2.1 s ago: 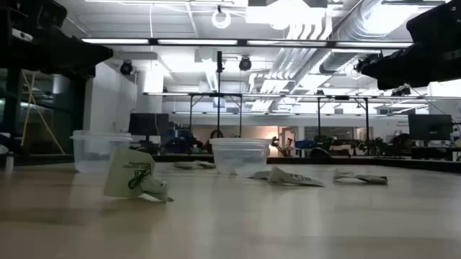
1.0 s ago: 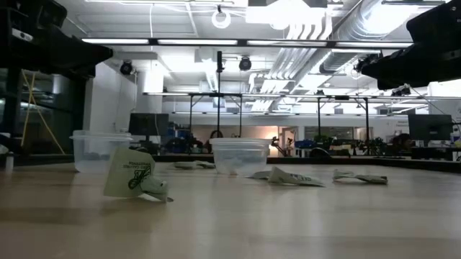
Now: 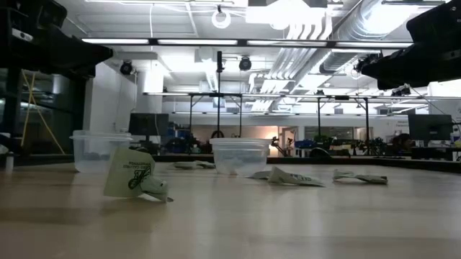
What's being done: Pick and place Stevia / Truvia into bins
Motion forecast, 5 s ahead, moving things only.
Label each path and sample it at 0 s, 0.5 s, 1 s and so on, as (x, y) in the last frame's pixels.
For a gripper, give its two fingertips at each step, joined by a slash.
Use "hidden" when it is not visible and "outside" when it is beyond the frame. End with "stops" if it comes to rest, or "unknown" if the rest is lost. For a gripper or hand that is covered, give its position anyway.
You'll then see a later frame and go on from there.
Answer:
green sweetener packet: (360, 178) (360, 178) (360, 178) (360, 178) (360, 178) (360, 178) (360, 178) (360, 178) (342, 166) (295, 135) (248, 105)
green sweetener packet: (293, 178) (293, 178) (293, 178) (293, 178) (293, 178) (293, 178) (293, 178) (293, 178) (291, 178) (285, 177) (279, 177)
robot's left gripper: (112, 54)/(106, 52) (111, 54)/(106, 52) (111, 54)/(106, 51) (114, 44)/(110, 41) (116, 39)/(112, 35) (116, 42)/(112, 39) (116, 46)/(112, 44) (116, 56)/(112, 54) stops
robot's right gripper: (363, 74)/(363, 74) (363, 74)/(363, 74) (363, 73)/(363, 73) (356, 55)/(353, 58) (327, 45)/(322, 51) (292, 64)/(290, 68) (295, 86)/(292, 94) (328, 136)/(325, 143) (343, 172)/(338, 173) (343, 173)/(342, 173) (252, 90)/(252, 90)

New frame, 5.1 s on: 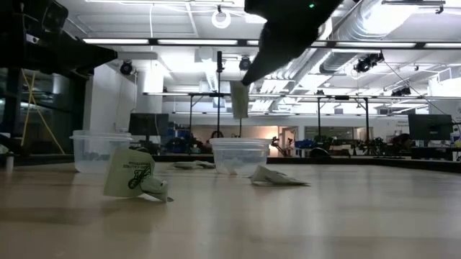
green sweetener packet: (239, 99) (239, 141) (238, 163) (238, 163) (238, 163) (238, 163) (238, 163) (238, 163) (238, 163) (237, 162) (235, 160)
green sweetener packet: (277, 177) (277, 177) (277, 177) (277, 177) (278, 178) (253, 125) (245, 127) (243, 146) (241, 161) (241, 160) (239, 159)
robot's right gripper: (245, 84)/(245, 84) (245, 102)/(245, 102) (251, 86)/(248, 97) (271, 128)/(263, 129) (274, 183)/(268, 178) (249, 139)/(248, 138) (239, 124)/(239, 124) (230, 115)/(234, 114) (236, 130)/(239, 131) (233, 152)/(234, 152) (232, 163)/(233, 162)

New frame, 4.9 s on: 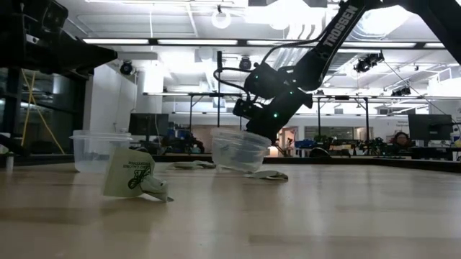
green sweetener packet: (268, 176) (268, 176) (268, 176) (268, 176) (268, 176) (268, 176) (268, 176) (266, 174) (233, 125) (228, 125) (230, 158)
green sweetener packet: hidden hidden (228, 133) (231, 128) (232, 155) (232, 162) stops
round clear plastic bin: (240, 150) (232, 156) stops
robot's right gripper: (232, 163)/(233, 162) (233, 162)/(233, 161) (232, 131)/(232, 131) (235, 119)/(235, 119) (236, 117)/(235, 122) (262, 138)/(267, 144) (268, 176)/(274, 175) (279, 179)/(279, 180) (244, 131)/(244, 132) (235, 128)/(236, 129) (218, 100)/(219, 110)

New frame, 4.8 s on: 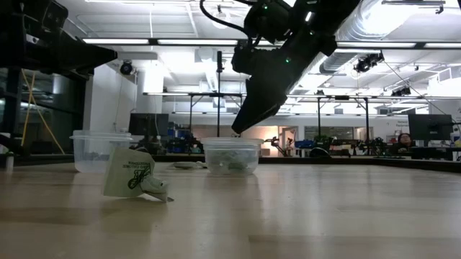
green printed sweetener packet: (135, 176) (135, 176) (135, 176) (135, 176) (135, 176) (135, 176) (135, 176) (135, 176) (135, 176) (136, 175) (144, 156)
robot's left gripper: (116, 56)/(112, 54) (116, 56)/(112, 54) (116, 56)/(112, 54) (116, 54)/(113, 53) (116, 56)/(113, 54) (124, 34)/(106, 15) (160, 5)/outside (178, 91)/(144, 71) (167, 141)/(125, 117) (162, 176)/(125, 161) (147, 170)/(135, 167)
robot's right gripper: (234, 128)/(236, 130) (209, 65)/(206, 79) (279, 75)/(276, 81) (349, 59)/(345, 63) (367, 61)/(363, 64) (366, 62)/(362, 64) (366, 62)/(362, 64) (366, 62)/(362, 65) (366, 65)/(362, 67) (365, 68)/(362, 69) (365, 70)/(361, 72)

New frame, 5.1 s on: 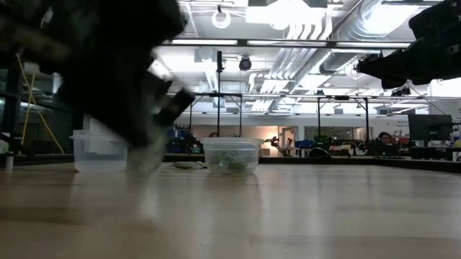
green printed sweetener packet: (146, 152) (126, 122) (108, 106) (99, 137) (99, 149) stops
green sweetener packet: (184, 165) (184, 165) (184, 165) (184, 165) (184, 165) (184, 165) (181, 165) (166, 165) (150, 165) (138, 165) (139, 165)
robot's left gripper: (157, 146)/(152, 146) (134, 94)/(131, 94) (115, 99)/(114, 100) (106, 121)/(102, 123) (149, 112)/(145, 118) (188, 134)/(184, 138) (187, 161)/(182, 165) (183, 168)/(180, 169) (158, 137)/(156, 137) (143, 118)/(140, 119) (164, 144)/(152, 147)

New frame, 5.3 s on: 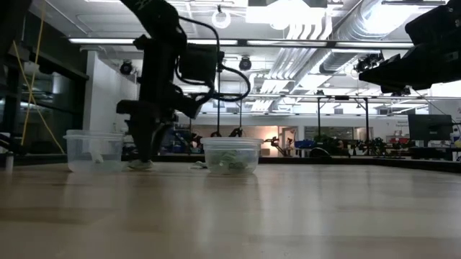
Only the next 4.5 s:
green sweetener packet: (139, 165) (138, 165) (143, 162) (142, 165) (142, 166) (144, 162) (131, 142) (108, 112) (94, 164) (94, 164)
robot's left gripper: (155, 158)/(146, 162) (155, 169)/(149, 171) (159, 165)/(156, 167) (159, 165)/(155, 167) (149, 164)/(147, 167) (147, 166)/(145, 166) (155, 133)/(154, 134) (115, 115)/(114, 115) (121, 121)/(114, 123) (201, 133)/(201, 136)

